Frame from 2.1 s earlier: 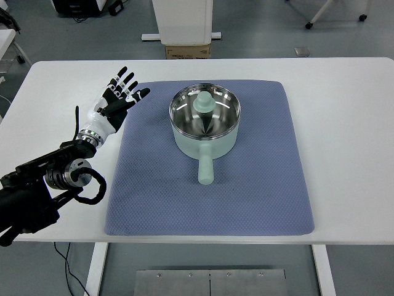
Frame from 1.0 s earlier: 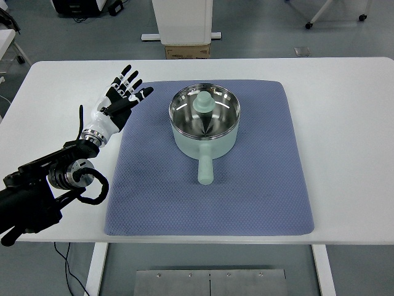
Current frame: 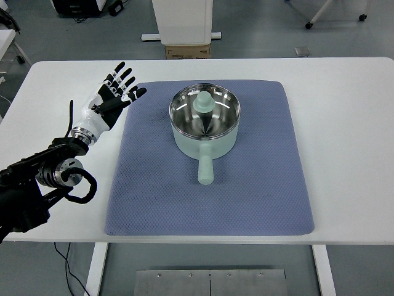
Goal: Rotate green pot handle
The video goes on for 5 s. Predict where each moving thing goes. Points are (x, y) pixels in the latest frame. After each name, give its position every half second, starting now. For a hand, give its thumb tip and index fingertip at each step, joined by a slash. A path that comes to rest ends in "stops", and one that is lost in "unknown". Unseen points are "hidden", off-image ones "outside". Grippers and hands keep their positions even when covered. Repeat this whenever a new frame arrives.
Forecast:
left hand (robot): (146, 89)/(124, 62) (146, 82)/(127, 39) (165, 87)/(155, 24) (182, 102)/(188, 22) (195, 135)/(223, 48) (197, 166)/(245, 88) (194, 186)/(253, 126) (190, 208)/(256, 167) (186, 222)/(252, 186) (180, 218)/(244, 177) (178, 200)/(235, 150)

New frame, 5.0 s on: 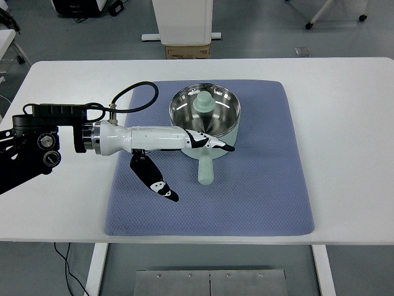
left hand (robot): (178, 200)/(235, 150) (180, 195)/(236, 141) (168, 189)/(230, 162) (178, 188)/(242, 171) (178, 182)/(244, 175) (176, 186)/(241, 186) (168, 191)/(233, 194) (162, 190)/(224, 197) (155, 187)/(218, 196) (142, 181)/(203, 191) (130, 177)/(190, 191)

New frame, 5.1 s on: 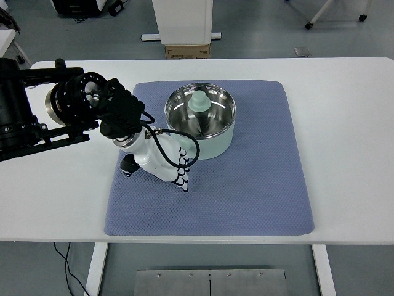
green pot with lid: (198, 123) (196, 121) (194, 121) (192, 120) (190, 119) (188, 117) stops
left hand (robot): (128, 176)/(187, 191) (115, 171)/(173, 187) (107, 170)/(165, 186) (99, 165)/(156, 180) (89, 159)/(147, 171) (80, 153)/(138, 163) (77, 144)/(135, 153) (83, 147)/(141, 157) (115, 166)/(175, 175) (165, 189)/(232, 189) (198, 142)/(257, 88)
hand (human) on the right: outside outside outside outside outside outside outside outside outside (386, 33)/(383, 37) (393, 52)/(390, 53)

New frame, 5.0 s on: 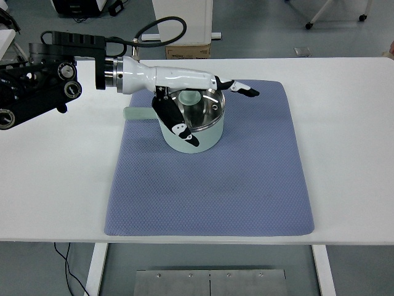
left hand (robot): (198, 146)/(259, 94) (178, 88)/(204, 24) (150, 54)/(147, 2) (133, 48)/(112, 5) (132, 59)/(105, 20) (131, 66)/(103, 36) (128, 78)/(103, 52) (127, 78)/(102, 53) (129, 78)/(104, 53) (133, 79)/(109, 54) (135, 79)/(110, 54)
hand (human) on the right: (393, 52)/(390, 53) (391, 56)/(385, 55) (387, 43)/(382, 44) (373, 25)/(369, 28) (354, 20)/(351, 23) (350, 24)/(347, 28) (349, 24)/(346, 27) (349, 20)/(346, 23) stops

